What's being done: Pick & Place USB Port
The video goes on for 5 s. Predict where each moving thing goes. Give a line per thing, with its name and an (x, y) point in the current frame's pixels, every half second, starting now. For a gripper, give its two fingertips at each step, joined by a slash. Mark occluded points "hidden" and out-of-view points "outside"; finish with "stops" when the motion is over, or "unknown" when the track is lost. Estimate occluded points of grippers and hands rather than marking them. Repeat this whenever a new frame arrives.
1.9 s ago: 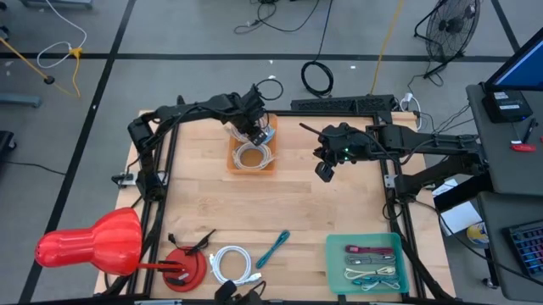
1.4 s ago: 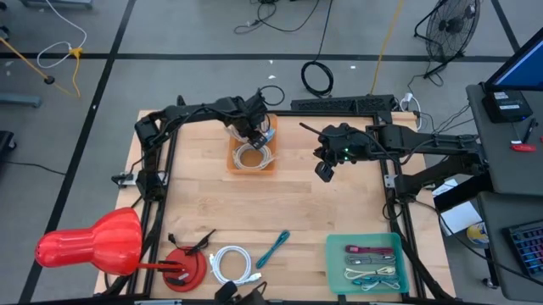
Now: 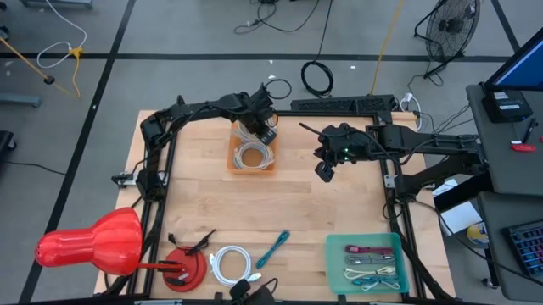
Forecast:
robot's left gripper: (266, 134)/(267, 135) (269, 137)/(270, 138) (265, 137)/(266, 138) (263, 136)/(265, 138) (261, 136)/(264, 139) (261, 137)/(267, 143) (259, 134)/(266, 141) (245, 130)/(249, 140) (254, 134)/(256, 137) (253, 137)/(254, 145) (247, 127)/(247, 127)

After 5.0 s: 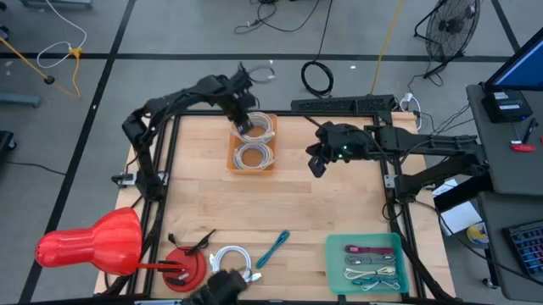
robot's left gripper: (247, 127)/(247, 127) (258, 134)/(258, 134) (250, 144)/(250, 144) (255, 143)/(255, 143) (254, 140)/(254, 140) (254, 139)/(254, 139) (254, 142)/(254, 142) (253, 141)/(253, 141) (254, 139)/(254, 139) (255, 115)/(255, 115) (259, 110)/(259, 110)
robot's right gripper: (307, 150)/(308, 149) (303, 139)/(304, 138) stops

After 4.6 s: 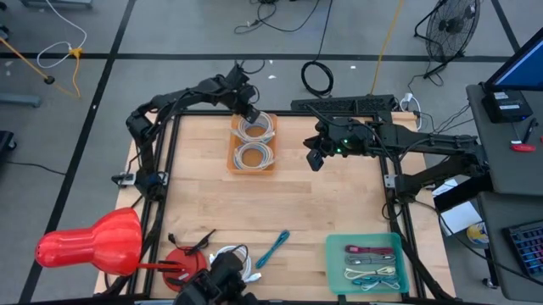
robot's left gripper: (254, 115)/(254, 115) (258, 110)/(258, 110) (257, 111)/(257, 111) (257, 115)/(257, 115) (257, 117)/(257, 117) (257, 120)/(257, 120) (258, 119)/(258, 119) (260, 105)/(260, 105) (259, 108)/(259, 108) (257, 114)/(257, 114) (257, 114)/(257, 114)

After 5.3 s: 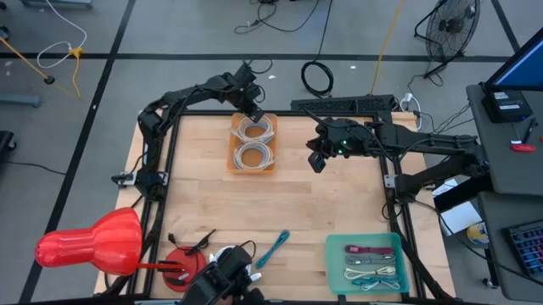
robot's left gripper: (257, 114)/(257, 114) (260, 105)/(260, 105) (250, 149)/(250, 149) (261, 190)/(261, 190) (250, 225)/(250, 225) (239, 239)/(239, 240) (260, 239)/(260, 240) (272, 253)/(272, 253) (270, 258)/(271, 262) (261, 252)/(266, 264) (264, 252)/(265, 253)
robot's right gripper: (307, 144)/(308, 143) (307, 144)/(308, 143) (308, 150)/(309, 149) (317, 164)/(318, 162) (316, 175)/(317, 173) (317, 182)/(317, 180) (318, 185)/(319, 184) (321, 187)/(321, 186) (326, 188)/(326, 187) stops

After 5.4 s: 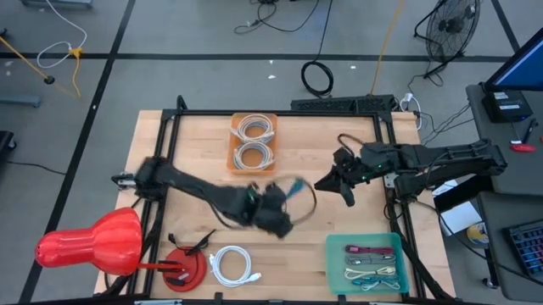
teal bundled USB cable: (287, 197) (294, 153) (303, 148) (308, 149) (313, 154) (316, 153) (315, 157) (335, 195) (352, 229) (363, 256) (370, 276)
robot's left gripper: (279, 208)/(280, 209) (293, 164)/(294, 166) (307, 156)/(308, 157) (304, 162)/(305, 163) (311, 167)/(312, 168) (313, 167)/(314, 168) (313, 172)/(315, 177) (261, 158)/(265, 167) (250, 160)/(253, 167) (241, 162)/(243, 169) (237, 167)/(238, 175)
robot's right gripper: (316, 188)/(316, 187) (317, 156)/(314, 153) (318, 151)/(311, 146) (317, 154)/(310, 149) (317, 154)/(310, 149) (314, 155)/(309, 150) (312, 153)/(311, 152) (333, 200)/(332, 199) (348, 236)/(347, 235) (374, 258)/(374, 257) (373, 269)/(373, 268)

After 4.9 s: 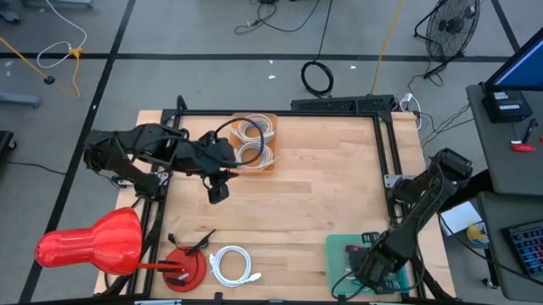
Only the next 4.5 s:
teal bundled USB cable: (372, 277) (367, 271) (368, 267) stops
robot's left gripper: (237, 167)/(239, 174) (236, 171)/(238, 179) (235, 172)/(237, 179) (235, 172)/(237, 179) (234, 172)/(236, 180) (234, 173)/(236, 180) (235, 174)/(236, 181) (236, 175)/(238, 182) (237, 171)/(239, 178) (235, 192)/(236, 200)
robot's right gripper: (375, 269)/(375, 268) (365, 267)/(365, 266) (360, 266)/(360, 265) (364, 268)/(364, 267) (368, 268)/(368, 267) (370, 270)/(370, 266) (372, 268)/(373, 260) (375, 263)/(376, 256) (332, 215)/(335, 209) (312, 169)/(315, 165)

